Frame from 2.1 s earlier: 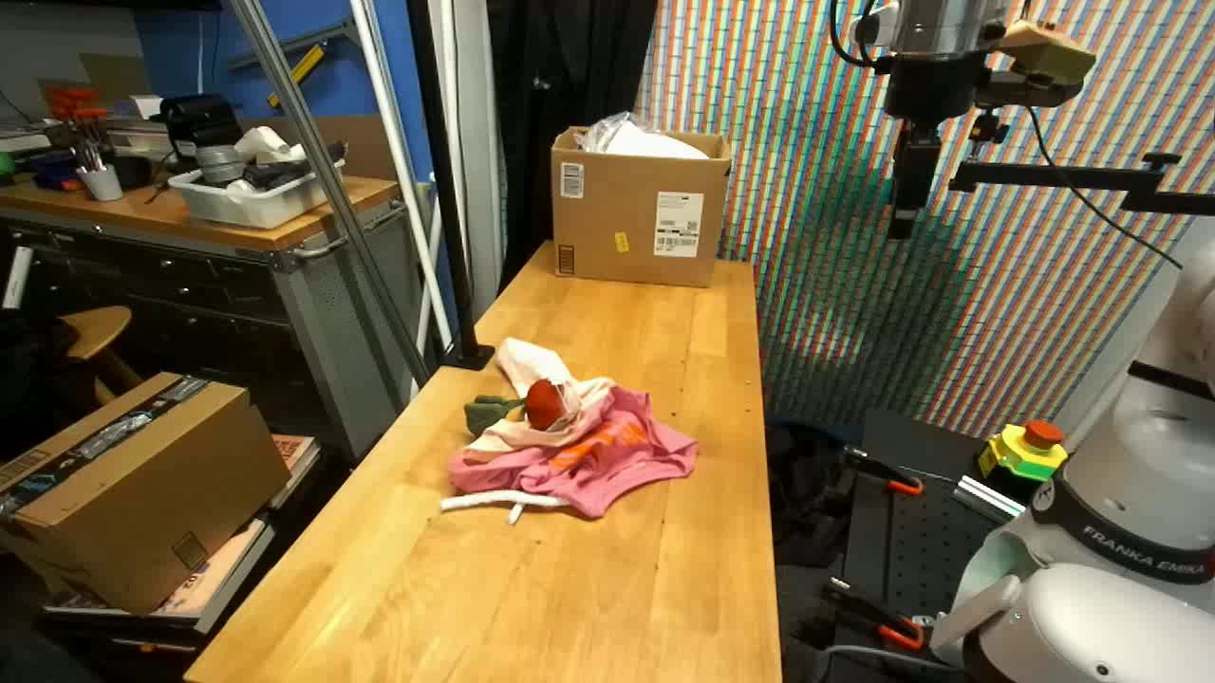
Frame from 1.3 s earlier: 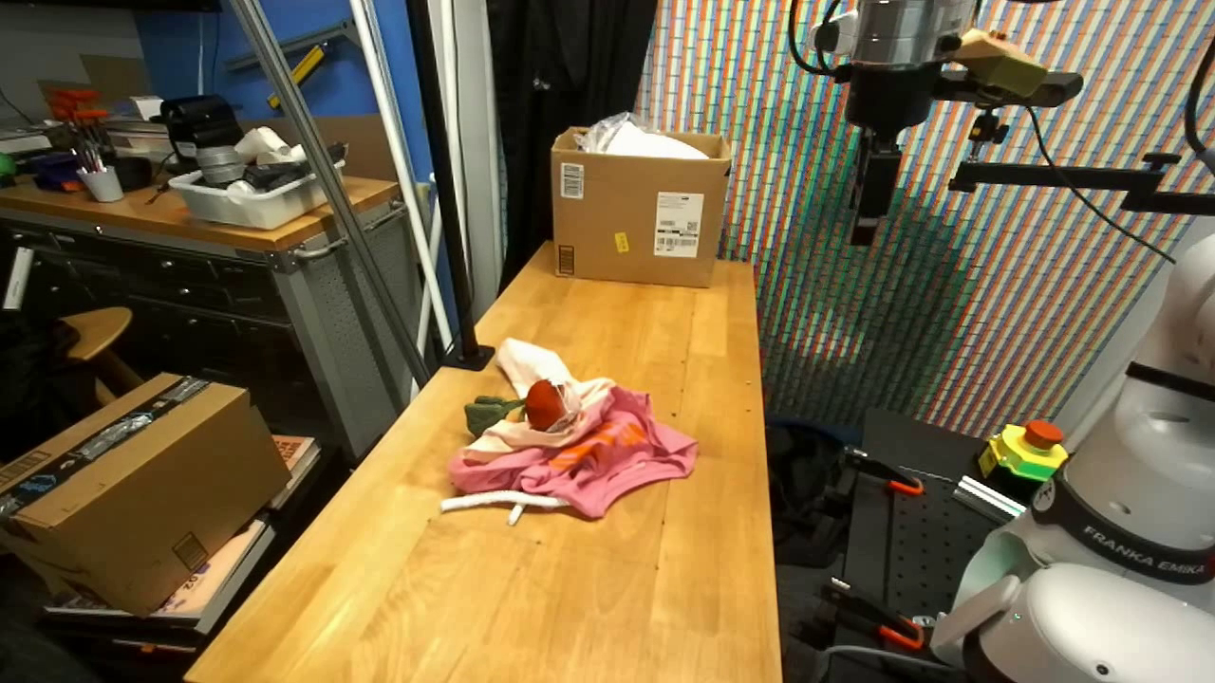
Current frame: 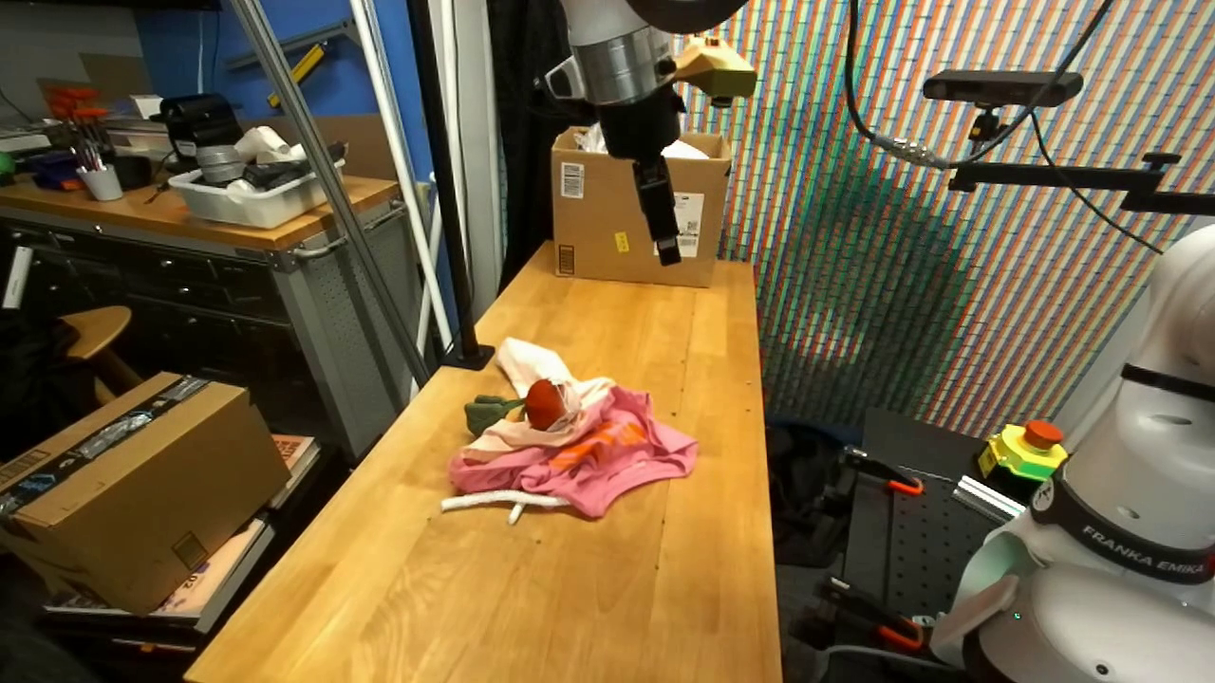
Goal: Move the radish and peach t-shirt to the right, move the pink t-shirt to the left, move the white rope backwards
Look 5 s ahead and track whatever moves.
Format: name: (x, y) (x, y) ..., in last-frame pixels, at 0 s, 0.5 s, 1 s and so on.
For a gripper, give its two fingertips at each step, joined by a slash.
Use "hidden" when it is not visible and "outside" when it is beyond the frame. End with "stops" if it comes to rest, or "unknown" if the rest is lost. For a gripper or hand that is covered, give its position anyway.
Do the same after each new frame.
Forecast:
red plush radish with green leaves: (524, 408) (524, 408) (524, 408) (524, 408) (524, 407) (523, 406) (522, 404) (526, 403) (531, 401) (531, 389) (522, 330)
gripper: (662, 221)/(671, 259) (591, 261)/(590, 303) (571, 300)/(562, 342) (571, 342)/(558, 382) (558, 361)/(540, 400) (560, 367)/(539, 403) (551, 371)/(527, 407) (554, 379)/(532, 413) (560, 392)/(552, 407) (554, 381)/(552, 387) (540, 320)/(537, 326)

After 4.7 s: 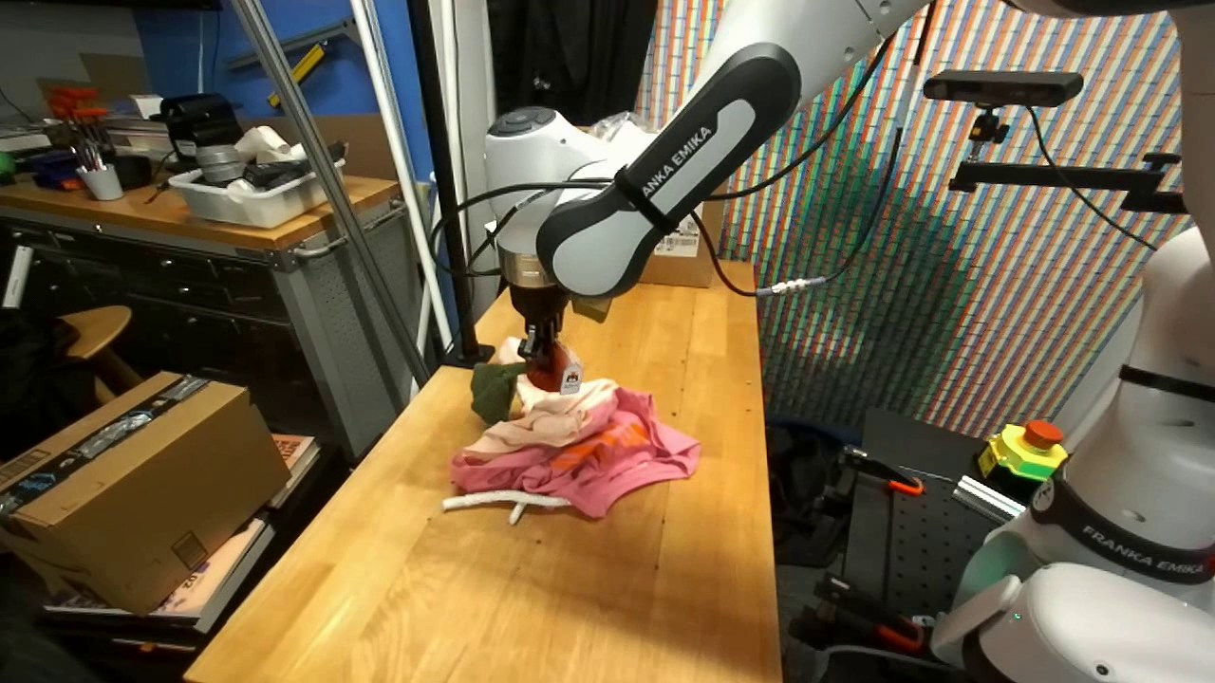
red plush radish with green leaves: (528, 378) (517, 289) (542, 235) (595, 202) (637, 187) (663, 196) (673, 206) (679, 238) (690, 297) (693, 309) (693, 309)
gripper: (549, 362)/(546, 368) (537, 275)/(534, 282) (558, 212)/(554, 218) (615, 186)/(611, 192) (662, 173)/(657, 178) (684, 187)/(679, 191) (692, 198)/(687, 202) (700, 196)/(682, 208) (701, 187)/(667, 211) (675, 200)/(645, 229) (636, 237)/(614, 271)

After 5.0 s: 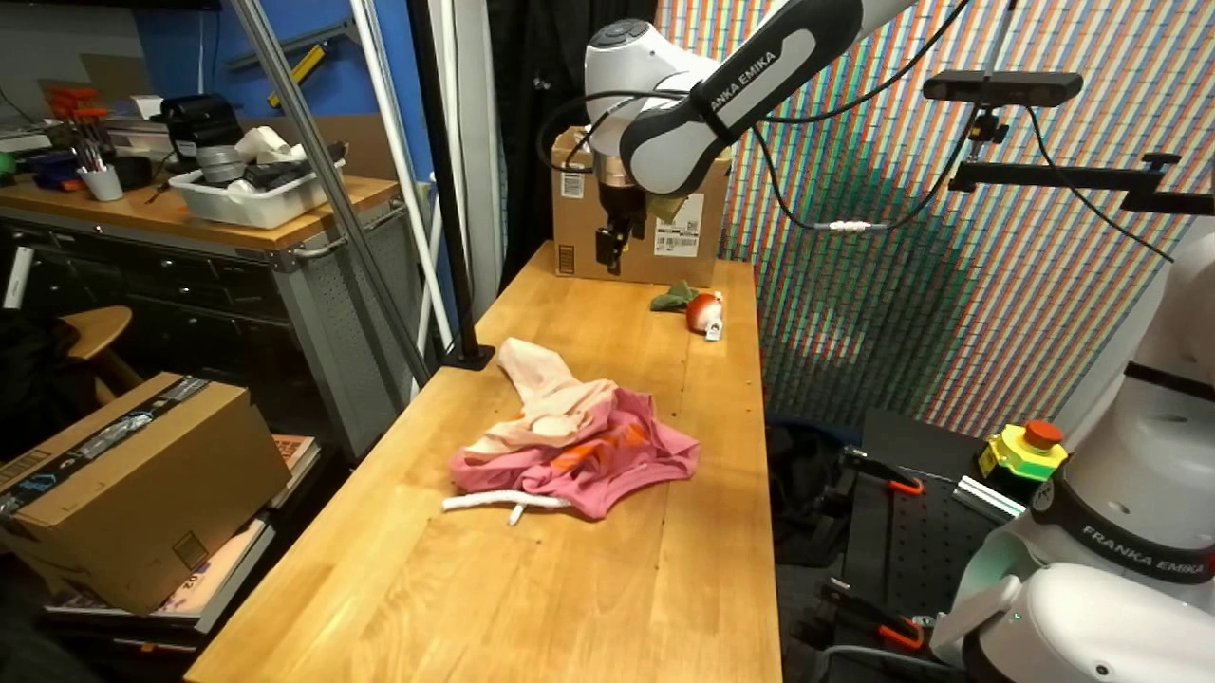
peach t-shirt: (543, 402) (543, 402) (543, 402) (543, 402) (543, 402) (543, 402) (543, 402) (543, 402) (541, 400) (540, 390) (544, 357)
pink t-shirt: (585, 452) (585, 452) (585, 452) (585, 452) (585, 452) (585, 452) (585, 452) (585, 452) (585, 452) (584, 444) (577, 420)
gripper: (636, 237)/(614, 271) (602, 269)/(589, 305) (580, 286)/(569, 323) (563, 310)/(550, 345) (555, 336)/(539, 370) (556, 363)/(536, 393) (563, 381)/(546, 410) (563, 396)/(549, 427) (560, 400)/(553, 424) (557, 403)/(556, 408) (548, 351)/(547, 353)

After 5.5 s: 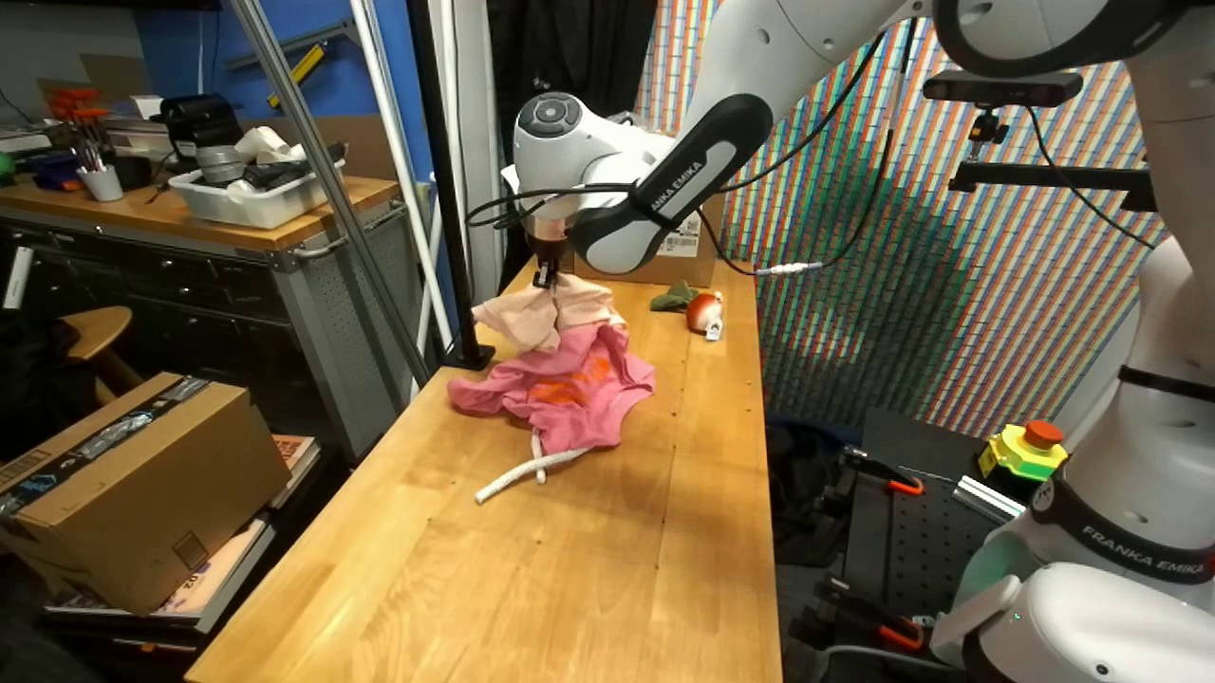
peach t-shirt: (549, 311) (572, 279) (579, 279) (571, 277) (564, 285) (564, 301) (564, 318) stops
gripper: (550, 279)/(550, 281) (576, 230)/(575, 232) (586, 225)/(585, 227) (577, 220)/(575, 221) (568, 232)/(564, 235) (572, 260)/(549, 279) (588, 285)/(561, 319) (595, 324)/(573, 357) (600, 359)/(582, 391) (620, 360)/(600, 386) (639, 368)/(619, 394)

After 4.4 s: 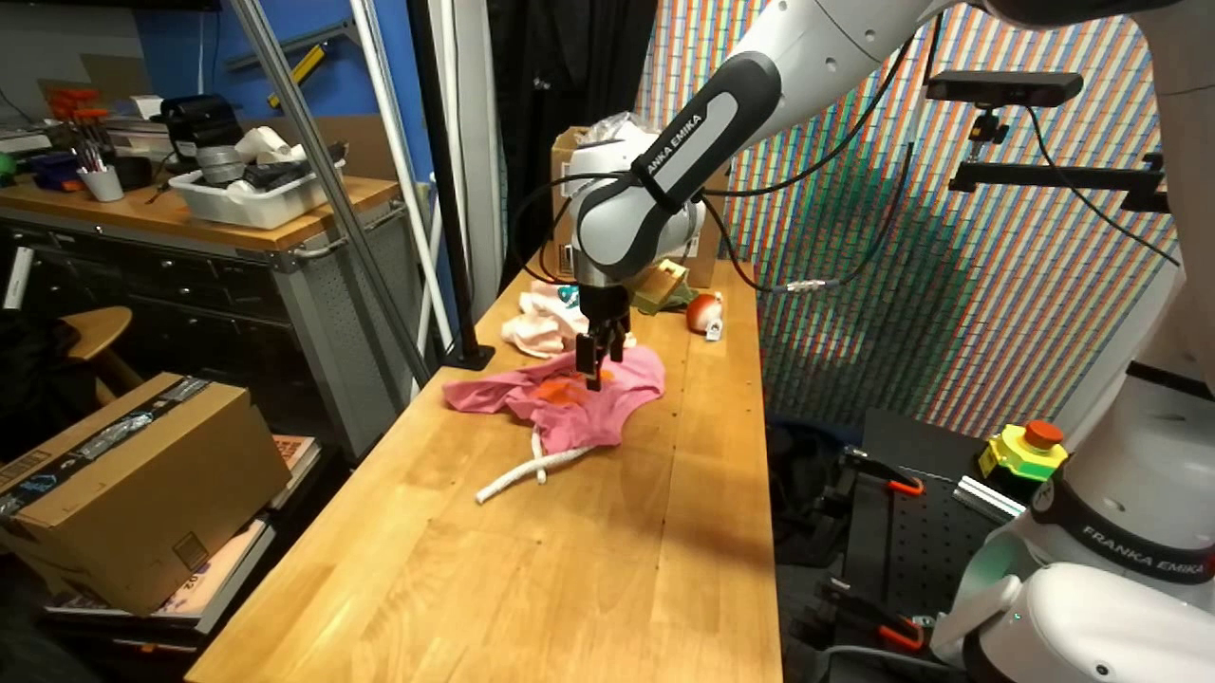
gripper: (616, 360)/(595, 387) (635, 366)/(615, 392) (649, 372)/(630, 399) (655, 371)/(637, 399) (664, 379)/(647, 408) (665, 386)/(648, 415) (658, 376)/(642, 406) (646, 362)/(628, 391) (643, 360)/(624, 388) (645, 365)/(627, 392) (643, 387)/(635, 399)

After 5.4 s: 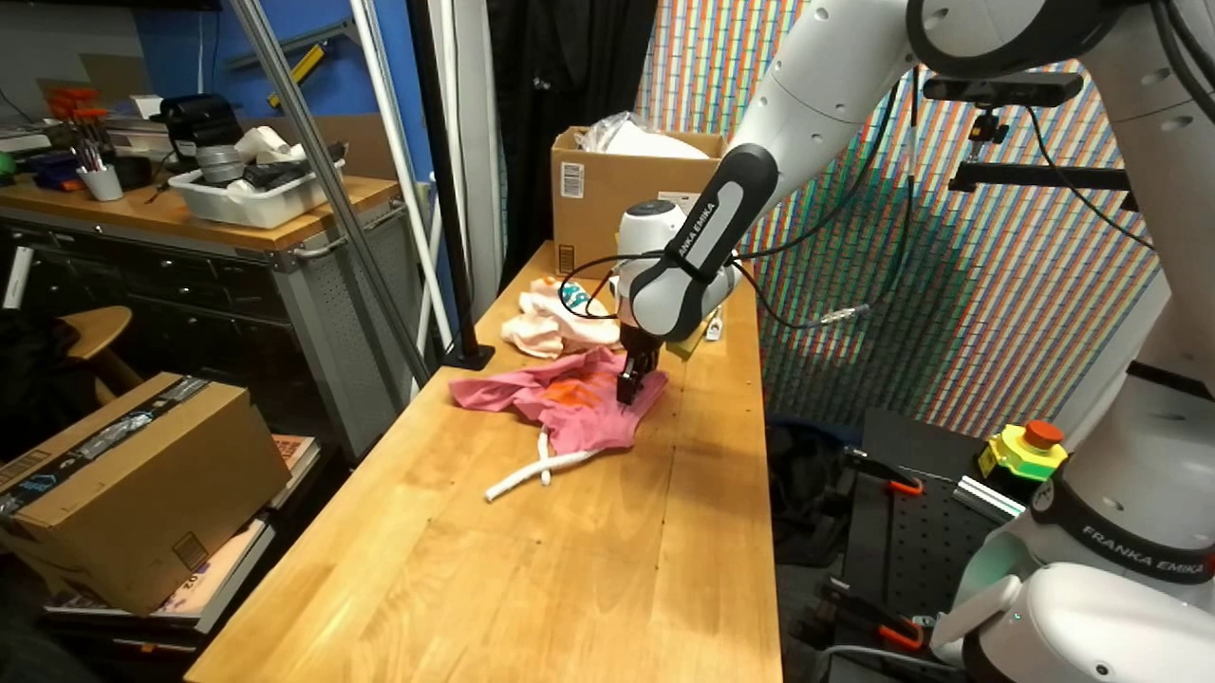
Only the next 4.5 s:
pink t-shirt: (575, 395) (573, 395) (570, 395) (570, 397) (597, 436) (618, 467) (625, 524) (625, 568) (626, 607) (624, 621)
white rope: (560, 436) (560, 436) (560, 436) (560, 437) (568, 444) (582, 456) stops
gripper: (637, 395)/(637, 395) (618, 363)/(618, 363) (599, 329)/(599, 329) (587, 350)/(587, 351) (620, 373)/(620, 373) (650, 412)/(650, 412) (654, 476)/(654, 476) (665, 528)/(665, 528) (687, 580)/(687, 580) (696, 598)/(700, 601)

